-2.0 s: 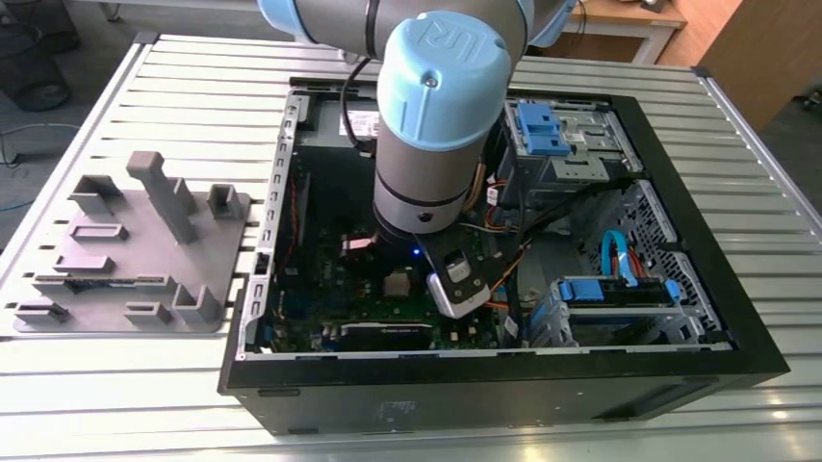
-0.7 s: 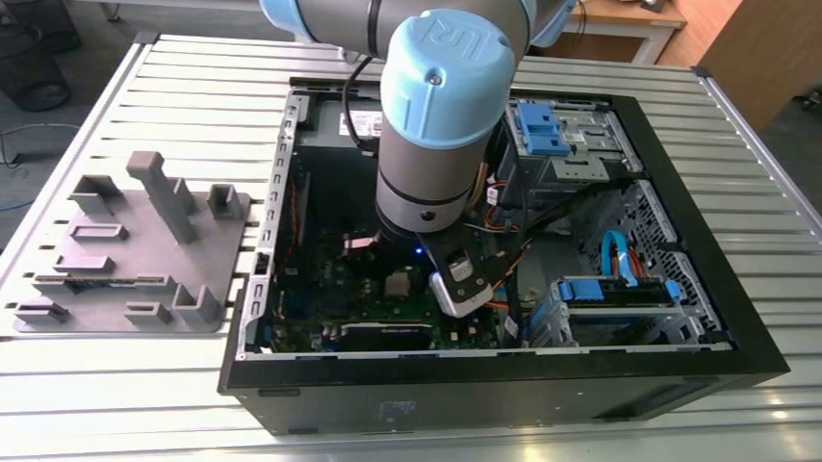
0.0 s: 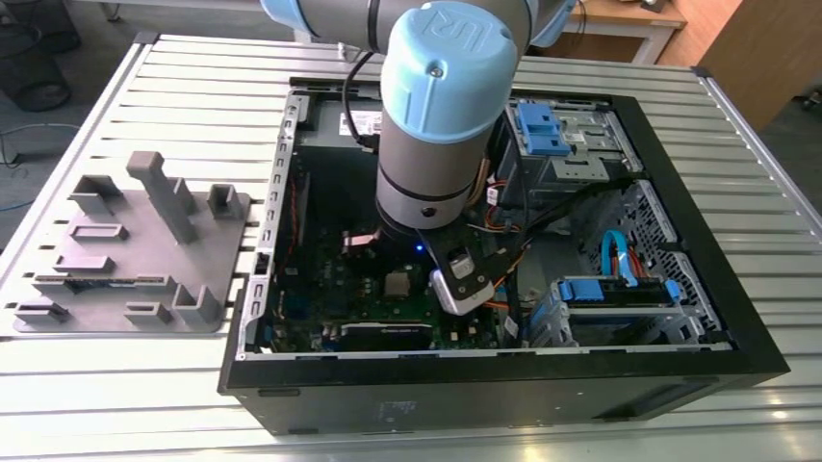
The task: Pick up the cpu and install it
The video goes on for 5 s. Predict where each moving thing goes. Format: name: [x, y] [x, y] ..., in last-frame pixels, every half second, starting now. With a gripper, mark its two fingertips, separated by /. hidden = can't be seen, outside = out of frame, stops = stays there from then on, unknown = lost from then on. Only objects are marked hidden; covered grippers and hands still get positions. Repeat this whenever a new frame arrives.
gripper: [431, 302]/[393, 303] [431, 302]/[393, 303] [422, 303]/[401, 303] [415, 303]/[409, 303] [412, 303]/[411, 303] stops

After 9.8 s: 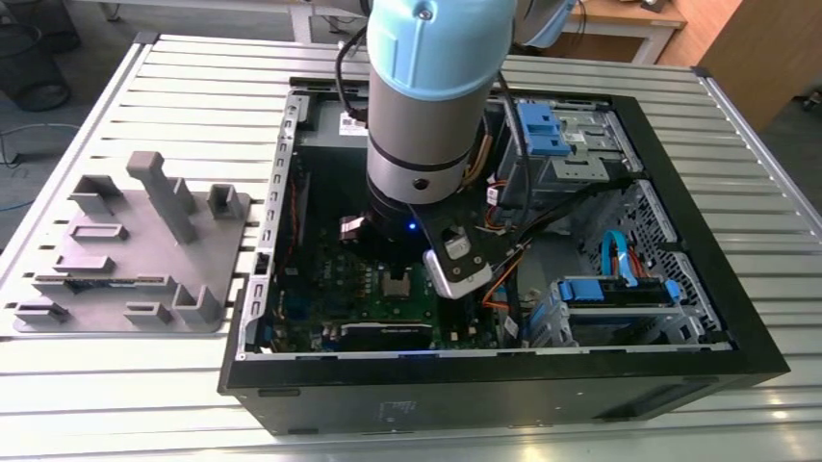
gripper: [406, 290]/[406, 290] [407, 289]/[407, 290] [413, 289]/[412, 289] [418, 289]/[418, 289] [421, 284]/[420, 284] [422, 279]/[421, 279] [422, 279]/[421, 279] [422, 277]/[421, 277] [421, 275]/[421, 275] [422, 271]/[421, 271] [426, 268]/[425, 268]

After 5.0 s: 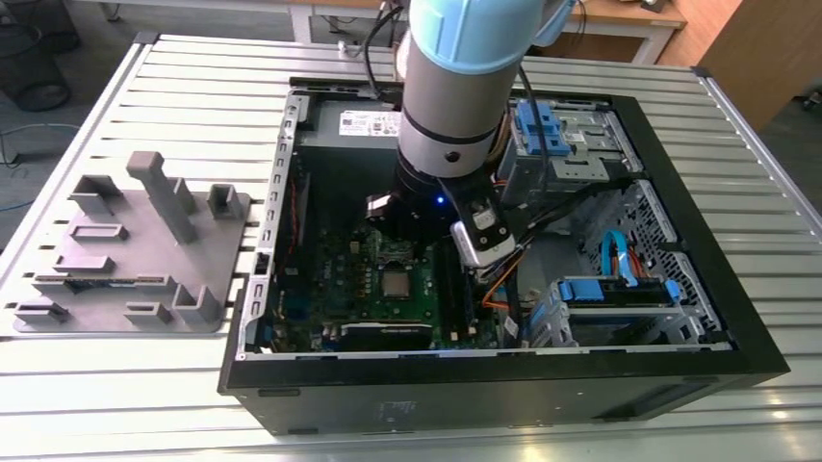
gripper: [426, 268]/[425, 268] [427, 268]/[426, 268] [426, 269]/[426, 269] [426, 268]/[425, 268] [426, 266]/[425, 266] [425, 265]/[425, 265] [428, 264]/[427, 264] [431, 260]/[431, 260] [435, 255]/[434, 256] [440, 250]/[439, 250] [442, 246]/[442, 246]

